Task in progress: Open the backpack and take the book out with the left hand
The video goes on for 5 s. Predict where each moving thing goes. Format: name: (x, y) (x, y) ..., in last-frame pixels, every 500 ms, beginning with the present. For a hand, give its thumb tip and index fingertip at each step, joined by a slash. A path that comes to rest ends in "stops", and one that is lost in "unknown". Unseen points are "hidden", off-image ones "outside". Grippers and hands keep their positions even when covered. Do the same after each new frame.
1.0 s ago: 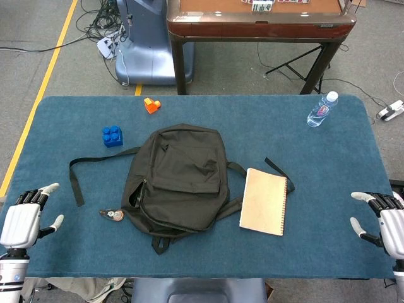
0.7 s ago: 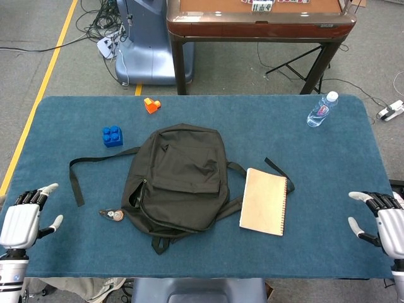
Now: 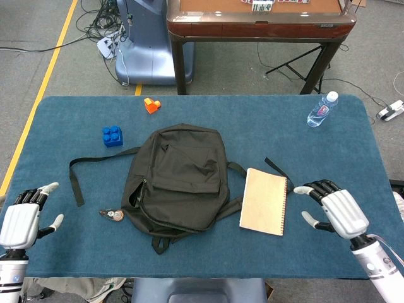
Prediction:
left robot hand: (62, 216)/(57, 184) (62, 217)/(59, 185) (62, 217)/(59, 185) (60, 218)/(56, 186) (59, 218)/(54, 186) (61, 213)/(58, 181) (99, 207)/(103, 179) (138, 207)/(147, 186) (160, 208)/(171, 191) (164, 207)/(177, 189) (164, 206)/(177, 186)
right robot hand: (303, 213)/(294, 190) (252, 220)/(235, 196) (220, 220)/(201, 199) (205, 222)/(184, 200) (199, 223)/(180, 204) (192, 196)/(184, 190) (199, 171)/(195, 161) (202, 158)/(201, 148) (202, 155)/(201, 145) (206, 152)/(205, 142) (205, 151)/(205, 141)

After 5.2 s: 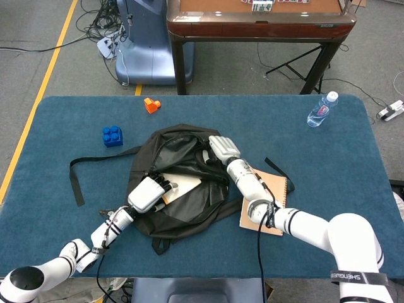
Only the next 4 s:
white book with yellow spine: (175, 181) (178, 181) (179, 177) (172, 172) (164, 169) (125, 145) (119, 148) (148, 172) (141, 183)
left robot hand: (164, 205)/(177, 186) (168, 200)/(178, 181) (169, 189)/(173, 175) (159, 178)/(161, 168) (145, 168)/(147, 160) (108, 150)/(106, 139) (107, 146)/(105, 136) (145, 179)/(145, 169) (150, 193)/(148, 158)
right robot hand: (205, 151)/(204, 141) (206, 150)/(206, 141) (211, 148)/(211, 139) (213, 149)/(213, 139) (214, 151)/(214, 141) (208, 174)/(201, 157) (218, 197)/(199, 170) (244, 181)/(229, 150) (267, 175)/(256, 144)

